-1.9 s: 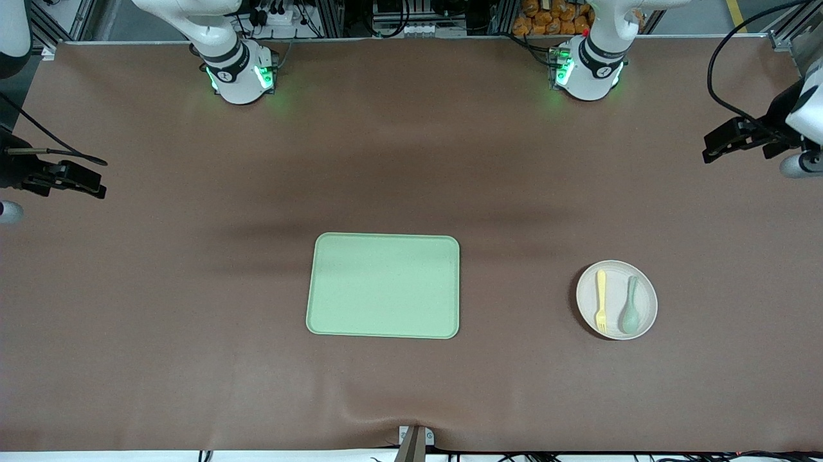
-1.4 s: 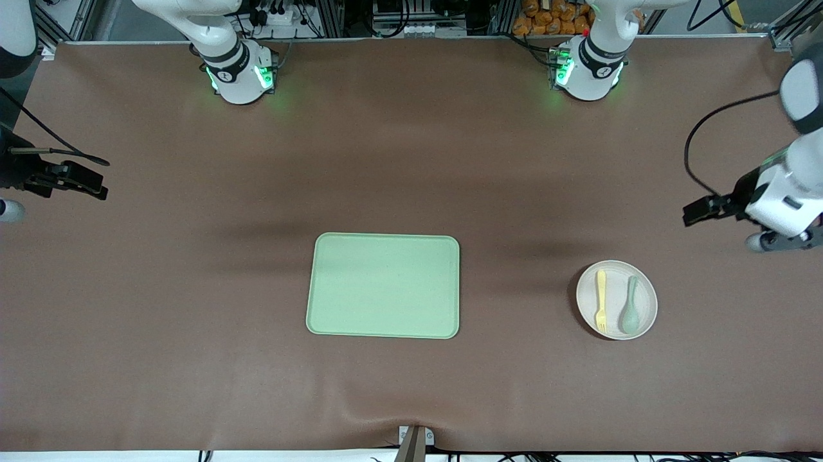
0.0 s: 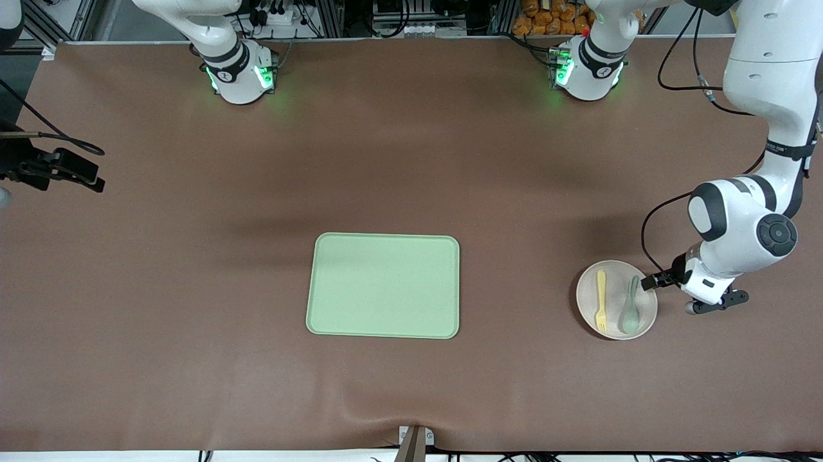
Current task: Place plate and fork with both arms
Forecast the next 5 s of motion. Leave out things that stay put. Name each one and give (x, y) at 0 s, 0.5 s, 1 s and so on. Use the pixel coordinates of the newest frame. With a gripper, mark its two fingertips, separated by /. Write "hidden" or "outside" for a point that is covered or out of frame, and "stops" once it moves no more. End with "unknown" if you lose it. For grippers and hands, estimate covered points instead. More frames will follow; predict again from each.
round beige plate: (616, 300) (618, 300) (616, 302) (603, 309) (582, 314) (537, 311) (477, 299) (431, 291) (413, 289) stops
yellow fork: (601, 300) (603, 300) (601, 303) (588, 311) (567, 316) (523, 314) (464, 301) (419, 293) (403, 291) stops
pale green spoon: (630, 305) (632, 306) (629, 308) (617, 314) (598, 318) (553, 318) (493, 306) (446, 300) (427, 298) stops
robot's left gripper: (645, 288)/(671, 281) (641, 293)/(656, 287) (648, 293)/(651, 291) (639, 295)/(641, 295) (614, 302)/(615, 301) (570, 300)/(572, 300) (505, 287)/(507, 287) (465, 287)/(467, 286) (445, 281)/(447, 281) (446, 283)/(450, 283) (458, 299)/(485, 294)
robot's right gripper: (50, 186)/(101, 188) (52, 184)/(103, 185) (54, 183)/(105, 185) (55, 183)/(105, 185) (56, 183)/(106, 185) (57, 183)/(107, 185) (57, 184)/(108, 185) (61, 184)/(111, 185) (86, 186)/(136, 185) (100, 192)/(150, 189) (130, 202)/(179, 196)

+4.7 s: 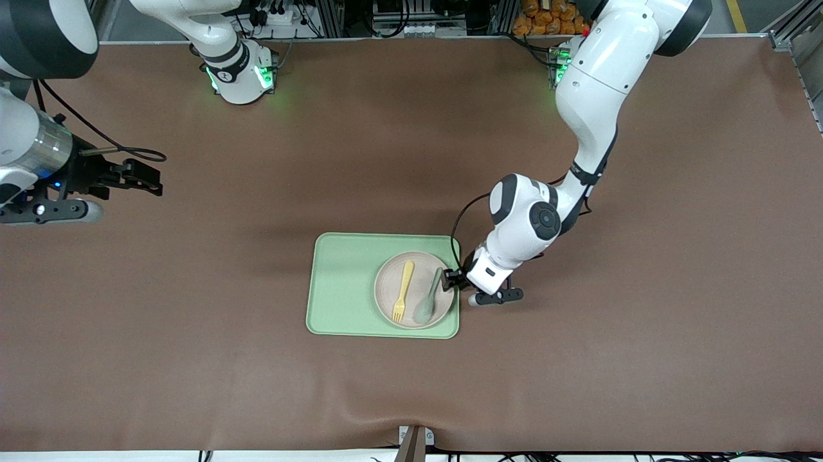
robot's left gripper: (444, 289)/(458, 287) (488, 298)/(522, 293) (604, 264)/(646, 255) (708, 202)/(755, 190) (742, 167)/(795, 159) (732, 165)/(785, 158) stops
robot's right gripper: (111, 195)/(160, 191) (151, 209)/(200, 201) (196, 228)/(241, 217) (256, 248)/(297, 234) (332, 263)/(367, 246) (370, 265)/(403, 251) (374, 273)/(410, 270) (386, 270)/(420, 269) (389, 270)/(422, 269) (390, 273)/(423, 272) (397, 273)/(422, 272)

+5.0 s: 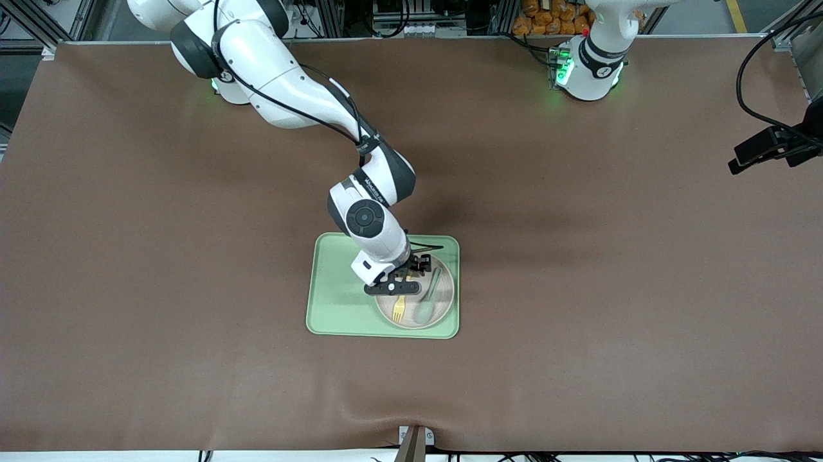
yellow fork: (404, 291) (404, 292) (405, 293) (411, 294) (412, 295) (391, 299) (353, 306) (344, 300) (340, 296) (335, 294) (332, 293)
robot's right gripper: (397, 273)/(422, 272) (401, 274)/(418, 273) (402, 276)/(416, 275) (406, 277)/(410, 276) (409, 279)/(413, 278) (390, 278)/(393, 278) (349, 285)/(353, 285) (341, 276)/(345, 276) (337, 274)/(341, 274) (336, 274)/(339, 275) (324, 271)/(351, 275)

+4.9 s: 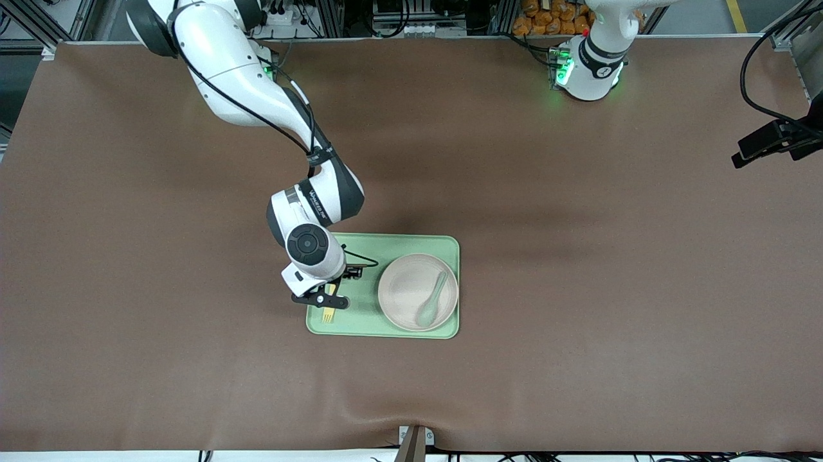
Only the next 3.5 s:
robot's left gripper: (737, 163)/(789, 156) (735, 163)/(787, 156) (735, 163)/(788, 156) (735, 163)/(788, 156) (726, 154)/(779, 148) (710, 149)/(765, 145) (703, 146)/(758, 142) (699, 139)/(755, 136)
robot's right gripper: (327, 272)/(347, 275) (320, 272)/(354, 277) (310, 274)/(346, 277) (275, 274)/(314, 276) (214, 261)/(256, 260) (161, 248)/(205, 247) (85, 218)/(134, 217) (44, 173)/(97, 174)

